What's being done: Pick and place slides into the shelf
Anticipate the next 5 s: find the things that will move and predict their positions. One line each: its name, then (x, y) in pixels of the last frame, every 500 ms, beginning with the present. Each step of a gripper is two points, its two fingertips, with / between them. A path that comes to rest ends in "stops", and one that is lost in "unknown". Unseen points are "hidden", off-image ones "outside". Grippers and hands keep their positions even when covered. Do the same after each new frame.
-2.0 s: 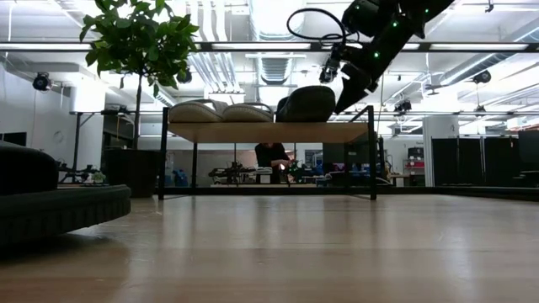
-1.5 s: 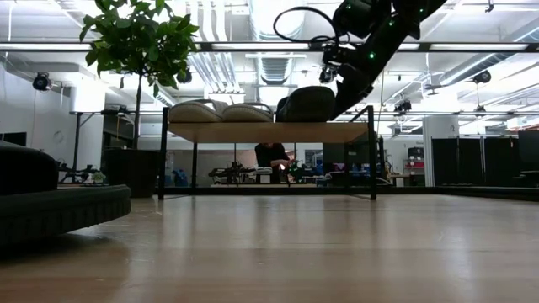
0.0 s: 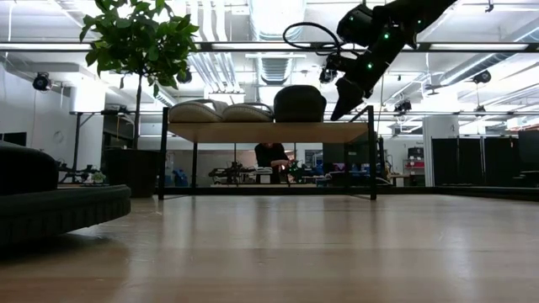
robot's right gripper: (331, 120)/(331, 120) (322, 129)/(322, 129) (316, 129)/(316, 129) (316, 129)/(316, 129) (331, 107)/(331, 107) (325, 84)/(323, 78) (300, 97)/(298, 88) (296, 106)/(296, 99) (295, 102)/(295, 102) stops

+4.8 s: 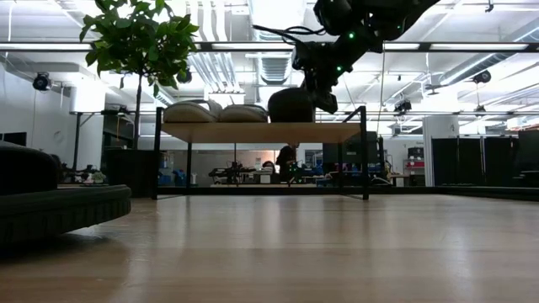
robot's right gripper: (295, 99)/(295, 99) (292, 100)/(292, 100) (290, 101)/(290, 101) (293, 106)/(292, 101) (296, 101)/(295, 94) (302, 36)/(295, 42) (337, 22)/(330, 26) outside outside outside outside

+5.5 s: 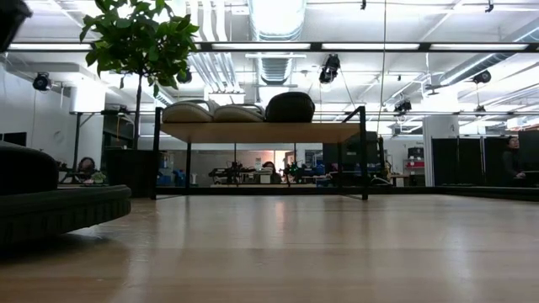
black slide sandal: (46, 197) (47, 200) (52, 200) (59, 197) (88, 142) (128, 21) (179, 11) (220, 12) (233, 12) (233, 10) (229, 9)
robot's left gripper: outside outside outside outside (111, 46)/(111, 46) outside outside outside outside outside outside

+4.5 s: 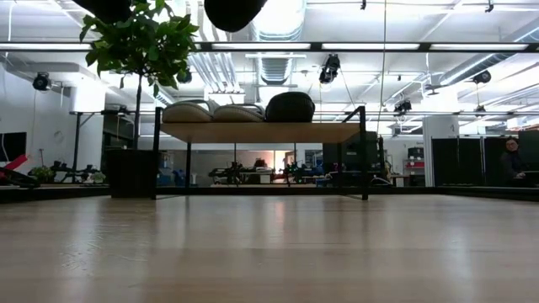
black slide sandal: (233, 10) (229, 9) (229, 9) (228, 8) (229, 10) (231, 11) (255, 15) (283, 19) (322, 31) (319, 30) (312, 22)
robot's left gripper: outside outside outside outside outside outside outside outside outside outside outside/(303, 1)

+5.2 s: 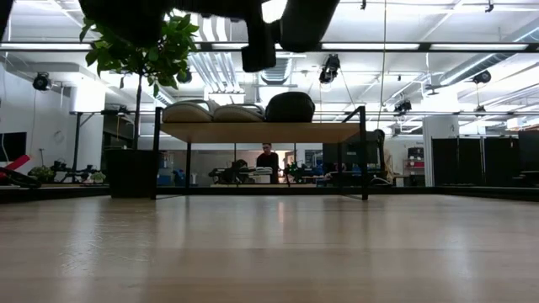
black slide sandal: (309, 19) (303, 21) (303, 17) (303, 14) (306, 12) (305, 13) (305, 29) (315, 49) (319, 54) (316, 48) (327, 44)
robot's left gripper: outside/(303, 10) (307, 9)/(305, 38) (304, 7)/(303, 34) (303, 7)/(303, 34) (300, 17)/(301, 26) (298, 19)/(299, 25) (290, 29)/(292, 34) (310, 34)/(313, 38) (318, 30)/(321, 33) (314, 31)/(317, 35) (320, 17)/(323, 20)

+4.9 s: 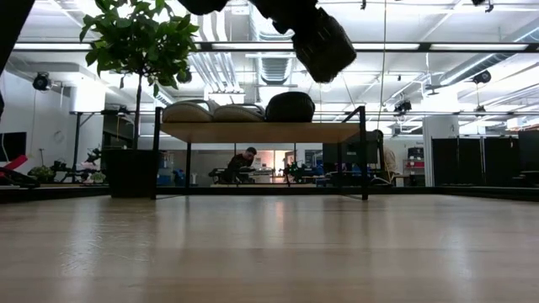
black slide sandal: (323, 45) (342, 39) (339, 36) (333, 35) (317, 42) (314, 44) (314, 46) (313, 48) (315, 49) (325, 48) (336, 46)
robot's left gripper: (319, 18)/(322, 22) (334, 7)/(337, 11) (332, 7)/(335, 11) (329, 5)/(332, 9) (314, 15)/(317, 20) (312, 17)/(314, 21) (311, 17)/(313, 21) (310, 18)/(313, 23) (311, 17)/(314, 22) (302, 9)/(319, 28) outside/(311, 11)
robot's right gripper: outside outside outside outside (327, 7)/outside (316, 25)/(315, 13) (320, 40)/(320, 28) (316, 46)/(316, 41) (317, 41)/(317, 41) (324, 36)/(324, 36) (338, 37)/(338, 37)

